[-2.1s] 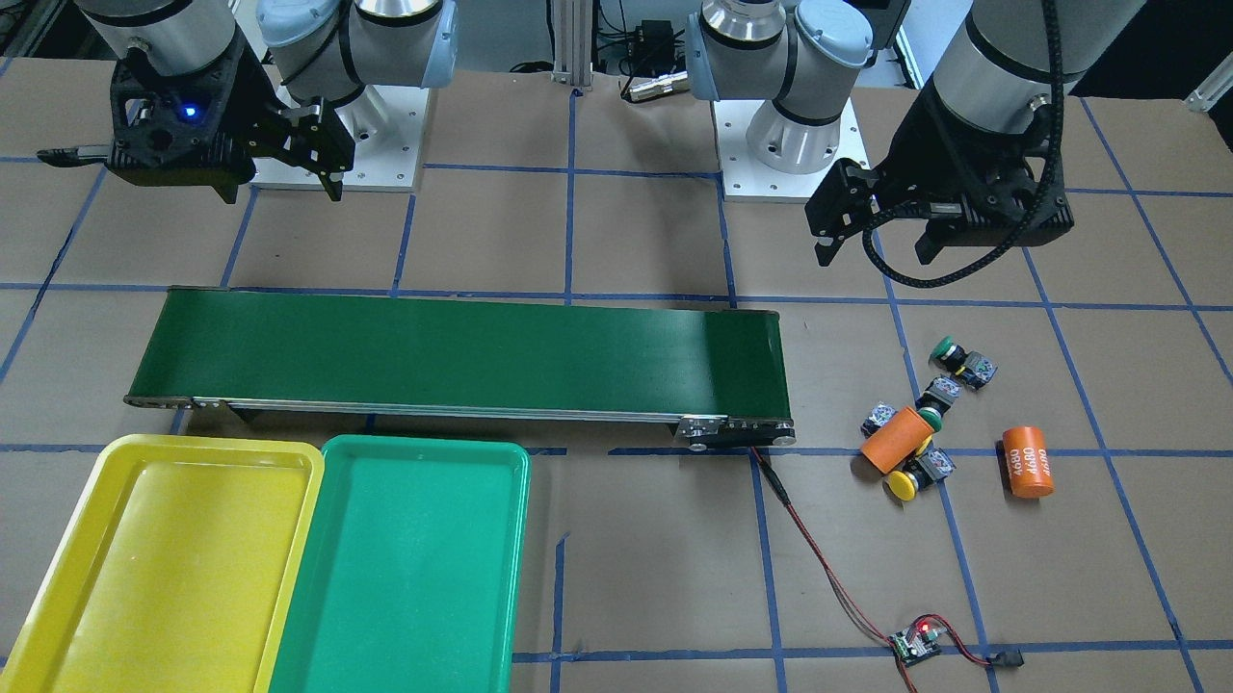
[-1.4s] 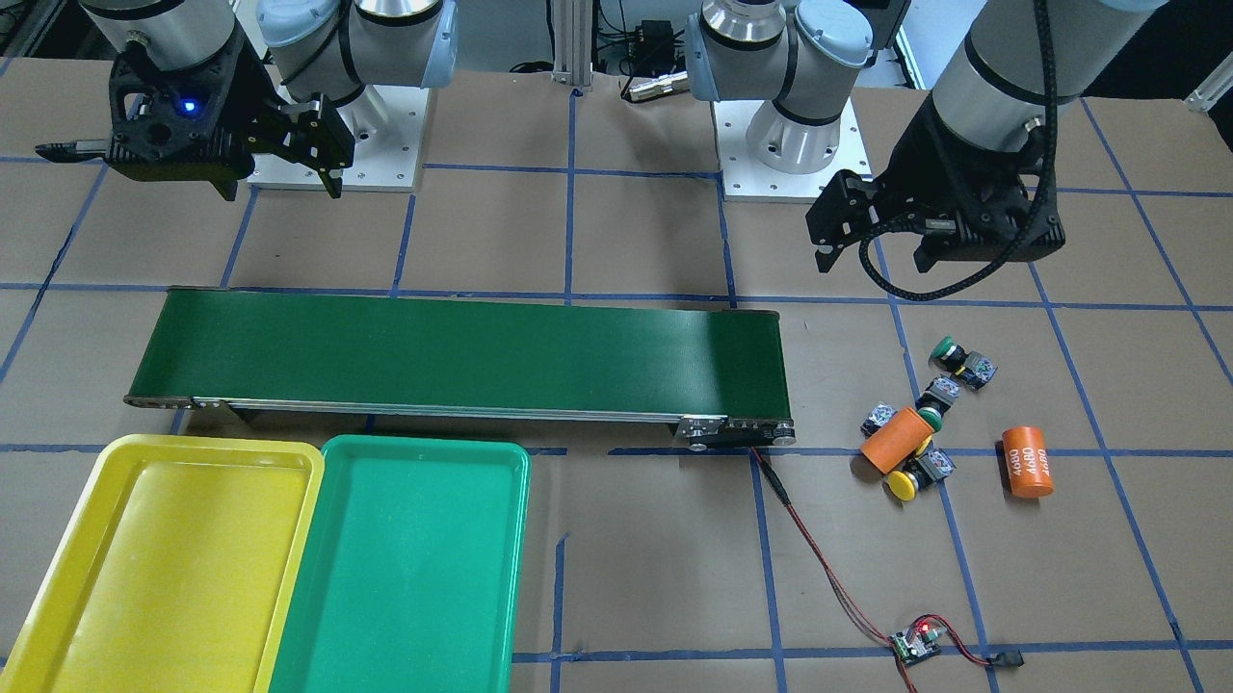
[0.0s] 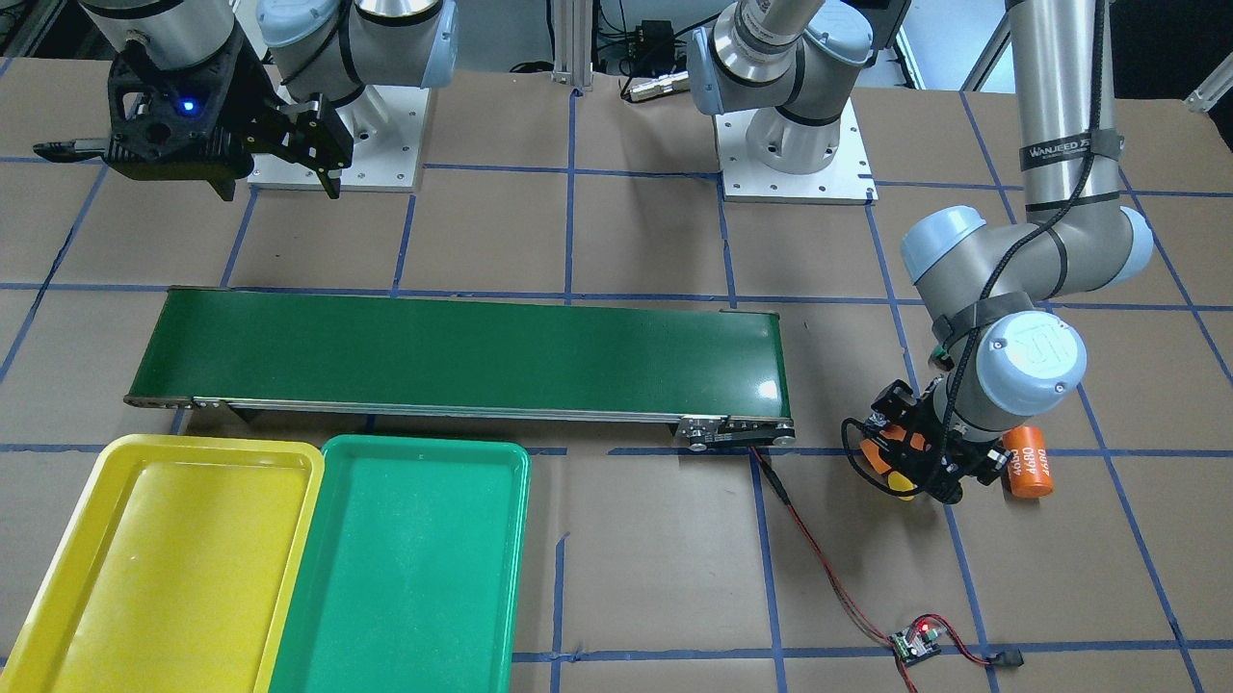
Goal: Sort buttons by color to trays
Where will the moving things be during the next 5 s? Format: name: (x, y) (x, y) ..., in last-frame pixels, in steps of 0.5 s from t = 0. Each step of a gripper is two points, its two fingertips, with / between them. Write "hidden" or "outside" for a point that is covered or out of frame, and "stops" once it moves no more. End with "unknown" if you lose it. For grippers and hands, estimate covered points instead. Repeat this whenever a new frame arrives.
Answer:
plain orange cylinder: (896, 439) (895, 446) (890, 450) (831, 402) (772, 354) (739, 336) (726, 340) (714, 345) (698, 345) (681, 346) (666, 346)
robot's left gripper: (949, 467)/(888, 425) (932, 467)/(875, 426) (908, 453)/(877, 431) (880, 416)/(851, 387) (777, 360)/(762, 325) (734, 353)/(724, 320) (722, 360)/(710, 328) (731, 367)/(709, 315) (783, 375)/(750, 318) (912, 371)/(859, 322) (1019, 407)/(952, 376)

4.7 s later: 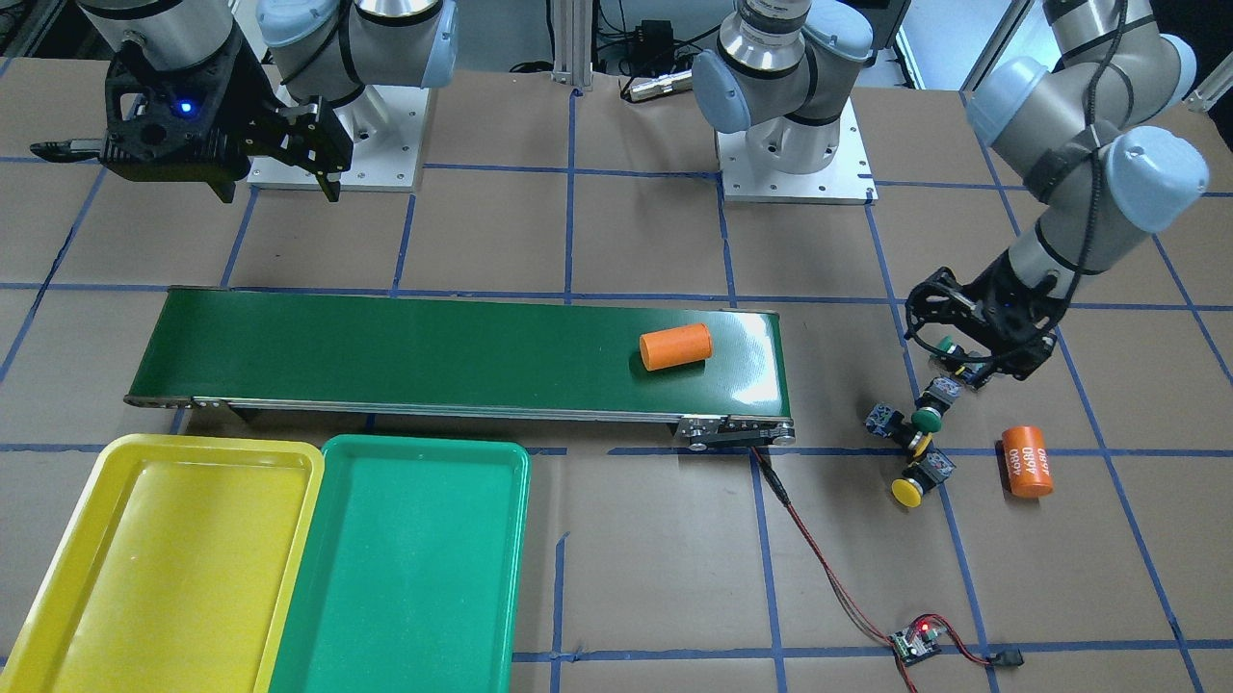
plain orange cylinder: (674, 346) (660, 345) (646, 345) (629, 345) (614, 345) (599, 345) (583, 344) (567, 343) (551, 343) (536, 343) (521, 342)
orange cylinder marked 4680: (1027, 462) (1027, 462) (1027, 464) (1027, 468) (1007, 458) (978, 441) (886, 400) (793, 360) (720, 331) (710, 341) (698, 347)
robot's left gripper: (968, 379)/(907, 338) (1039, 431)/(971, 410) (1056, 462)/(990, 455) (1048, 467)/(987, 460) (1026, 463)/(991, 457) (973, 433)/(937, 418) (814, 365)/(787, 335) (743, 331)/(728, 299) (724, 347)/(716, 314) (722, 356)/(713, 314) (744, 367)/(725, 305)
robot's right gripper: (333, 197)/(236, 198) (331, 221)/(234, 223) (329, 223)/(231, 224) (330, 220)/(232, 221) (338, 208)/(240, 211) (337, 196)/(239, 200) stops

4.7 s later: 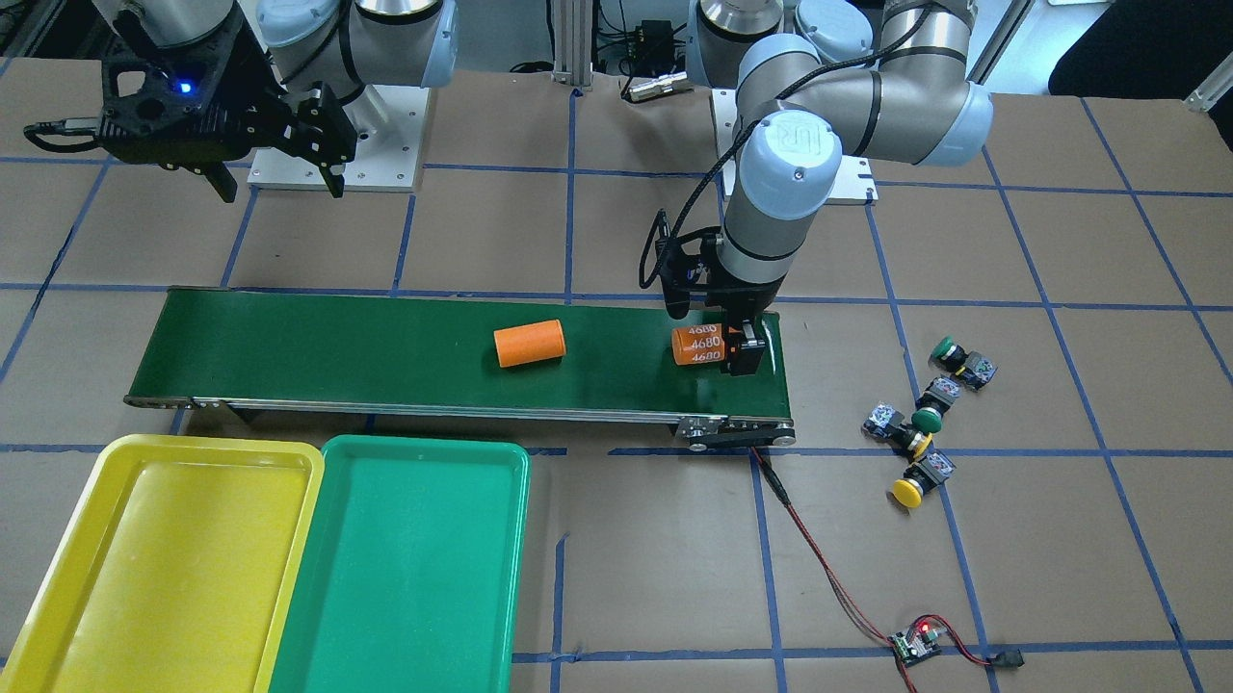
plain orange cylinder: (530, 343) (514, 342) (497, 341) (483, 341) (470, 341) (455, 340) (437, 339) (420, 339) (404, 339) (389, 338) (375, 337)
orange cylinder marked 4680: (705, 345) (692, 348) (679, 352) (666, 354) (653, 353) (638, 352) (620, 350) (604, 350) (589, 350) (574, 350) (560, 348)
yellow push button: (923, 479) (923, 479) (923, 479) (923, 479) (923, 479) (925, 482) (918, 481) (843, 422) (768, 364) (726, 347) (701, 350)
robot's left gripper: (726, 364)/(714, 310) (771, 368)/(744, 306) (890, 421)/(835, 362) (963, 464)/(901, 415) (965, 481)/(906, 442) (958, 495)/(902, 461) (937, 493)/(909, 477) (888, 440)/(857, 431) (769, 351)/(736, 352) (723, 331)/(692, 335) (749, 333)/(683, 341)

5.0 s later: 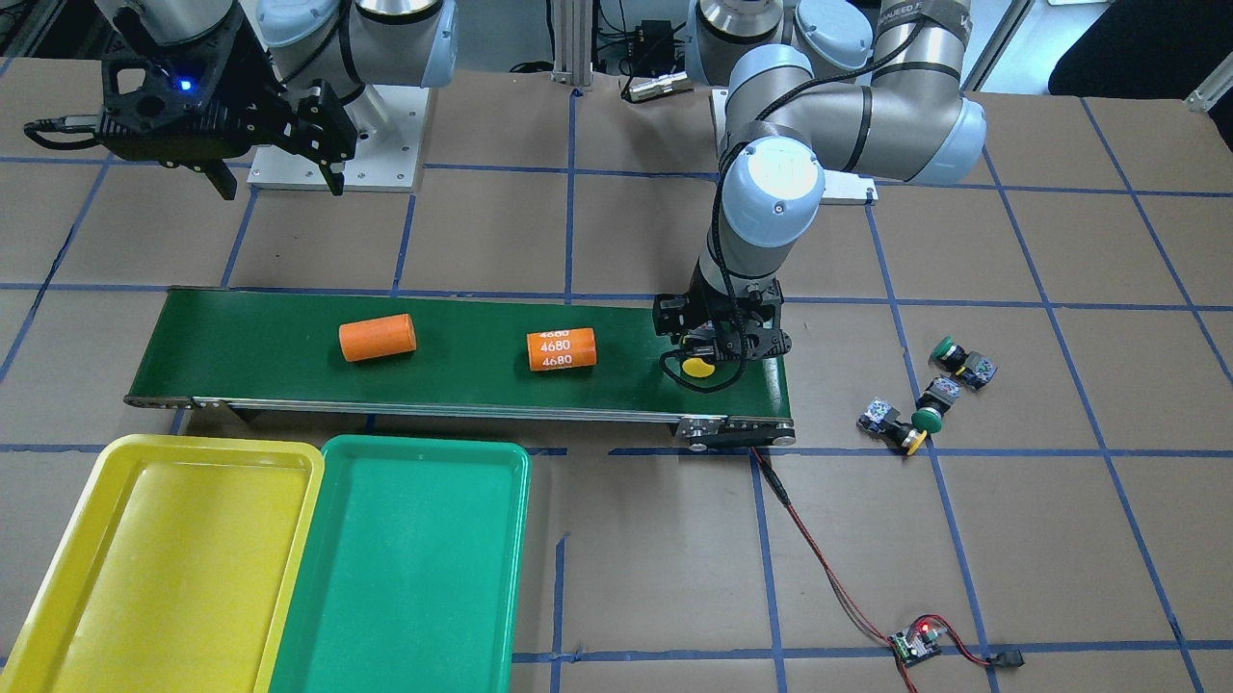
plain orange cylinder: (376, 337) (356, 336) (337, 335) (319, 335) (301, 334) (283, 333) (266, 333) (250, 331) (233, 330) (216, 329) (198, 327)
orange cylinder marked 4680: (561, 348) (541, 348) (521, 347) (502, 346) (485, 346) (468, 345) (452, 345) (437, 345) (419, 344) (401, 343) (383, 343)
yellow push button: (701, 350) (681, 347) (661, 344) (643, 342) (626, 342) (610, 341) (594, 341) (579, 341) (562, 340) (545, 340) (528, 339)
yellow push button: (892, 427) (892, 427) (892, 427) (892, 427) (892, 427) (892, 427) (892, 428) (894, 429) (851, 408) (797, 381) (743, 354)
robot's left gripper: (748, 333)/(682, 341) (892, 370)/(824, 376) (956, 419)/(895, 438) (929, 418)/(879, 447) (906, 410)/(858, 440) (910, 407)/(861, 437) (895, 403)/(844, 434) (907, 412)/(855, 442) (901, 428)/(877, 440) (871, 412)/(844, 419) (754, 354)/(725, 351)
robot's right gripper: (337, 190)/(238, 194) (338, 188)/(240, 192) (340, 184)/(243, 187) (342, 184)/(246, 187) (341, 184)/(245, 187) (341, 184)/(245, 187) (345, 186)/(249, 189) (356, 217)/(265, 220) (376, 250)/(292, 251) (429, 276)/(347, 277) (480, 299)/(402, 298)

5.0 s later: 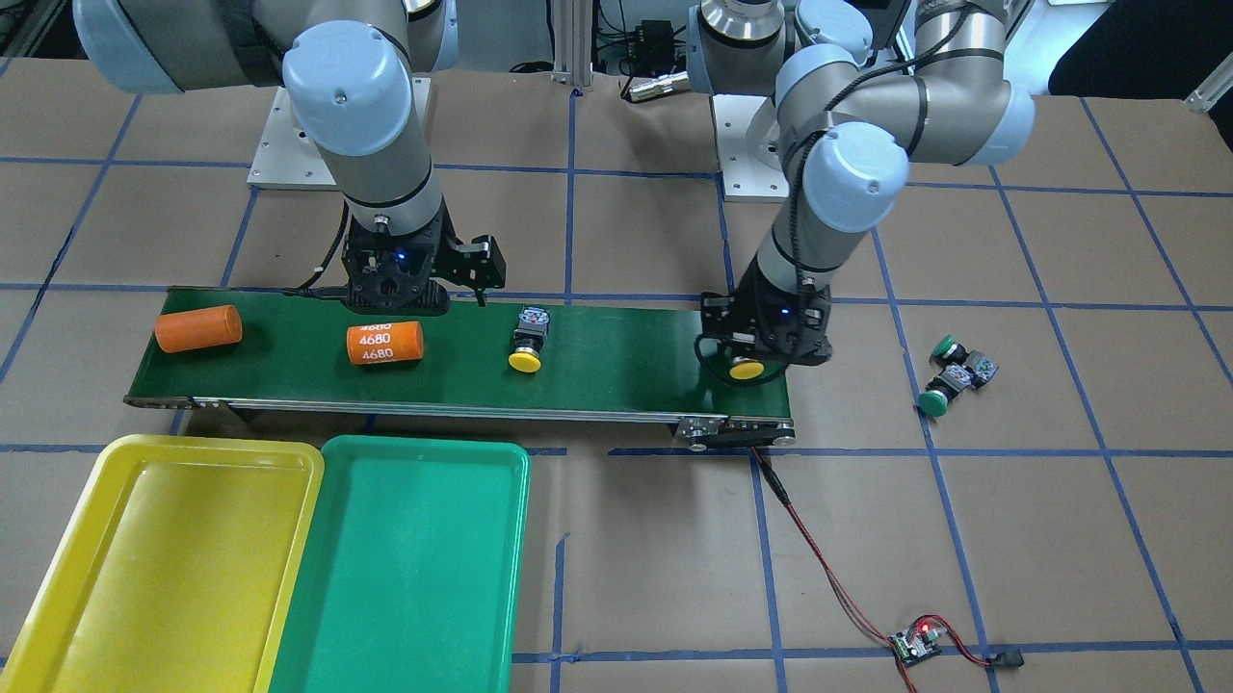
plain orange cylinder: (198, 327) (184, 327) (169, 326) (145, 333) (89, 365) (64, 386) (64, 393) (64, 393) hidden hidden hidden
orange cylinder marked 4680: (383, 343) (369, 342) (354, 341) (339, 340) (320, 339) (302, 339) (287, 338) (273, 337) (256, 337) (238, 337) (221, 336)
yellow push button: (528, 339) (514, 340) (500, 340) (488, 341) (479, 342) (442, 350) (364, 397) (287, 467) (248, 503) (208, 539) (207, 547)
yellow push button: (744, 354) (725, 349) (706, 343) (687, 338) (669, 335) (652, 333) (636, 332) (621, 331) (604, 331) (588, 331) (573, 330)
robot's left gripper: (755, 354)/(726, 351) (707, 332)/(678, 329) (726, 342)/(673, 336) (820, 321)/(748, 317) (934, 358)/(871, 351) (983, 405)/(921, 390) (986, 426)/(926, 403) (950, 407)/(895, 382) (953, 397)/(899, 373) (958, 391)/(906, 366) (950, 390)/(922, 377)
robot's right gripper: (480, 299)/(402, 298) (499, 307)/(424, 303) (513, 327)/(441, 320) (521, 338)/(453, 331) (506, 340)/(459, 334) (483, 339)/(452, 334) (391, 383)/(357, 375) (304, 486)/(268, 481) (236, 533)/(200, 530) (226, 543)/(191, 540) (232, 546)/(173, 540)

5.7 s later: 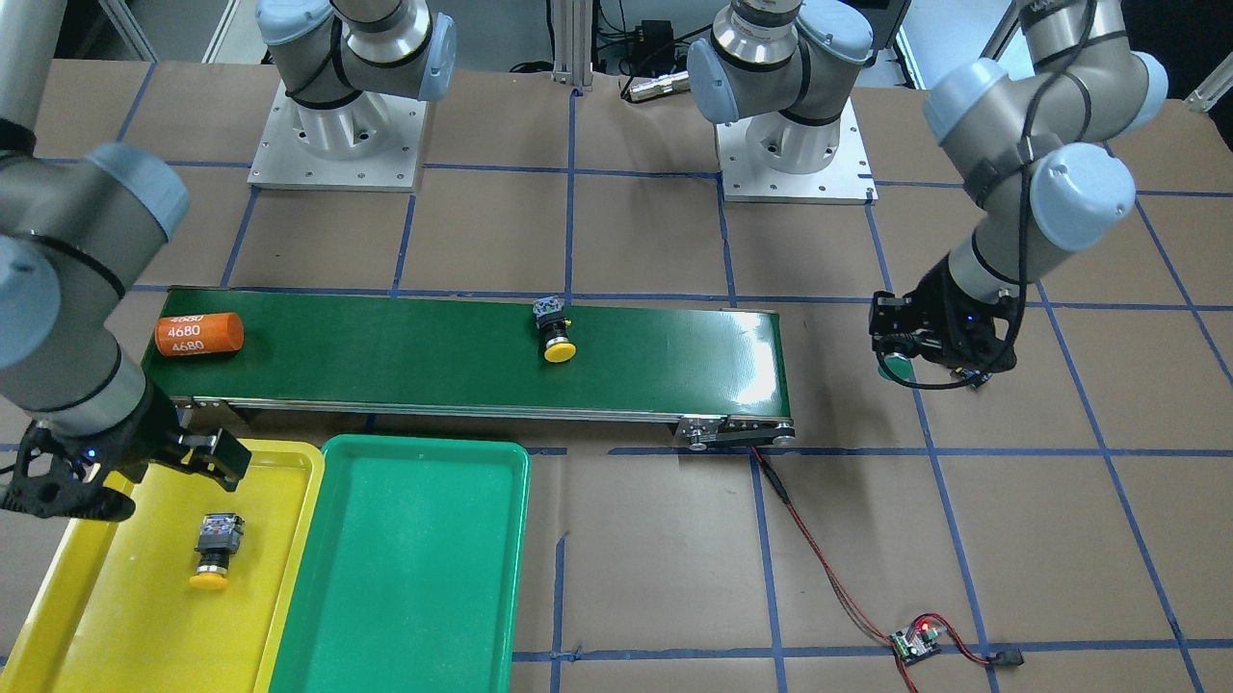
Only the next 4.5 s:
plain orange cylinder: hidden hidden (64, 393) (60, 395) (53, 400) (46, 405) stops
orange cylinder marked 4680: (198, 335) (180, 334) (161, 333) (145, 345) (132, 370) (119, 395) (112, 408) stops
yellow push button: (553, 329) (535, 328) (517, 328) (500, 327) (484, 327) (468, 327) (453, 328) (439, 328) (426, 329) (381, 344)
green push button: (907, 358) (829, 350) (750, 341) (703, 337) (686, 336) (670, 335) (654, 335) (638, 334) (623, 333) (606, 331)
robot's left gripper: (892, 346)/(861, 342) (758, 308)/(727, 309) (724, 315)/(694, 316) (723, 334)/(689, 336) (762, 338)/(694, 340) (898, 333)/(833, 343) (986, 337)/(938, 359) (983, 359)/(941, 386) (998, 345)/(954, 373) (984, 360)/(951, 378)
robot's right gripper: (231, 473)/(144, 465) (251, 349)/(163, 341) (292, 315)/(209, 309) (324, 308)/(244, 304) (371, 305)/(294, 302) (419, 303)/(343, 304) (454, 311)/(383, 316) (459, 311)/(390, 315) (442, 320)/(409, 321) (405, 332)/(372, 333)

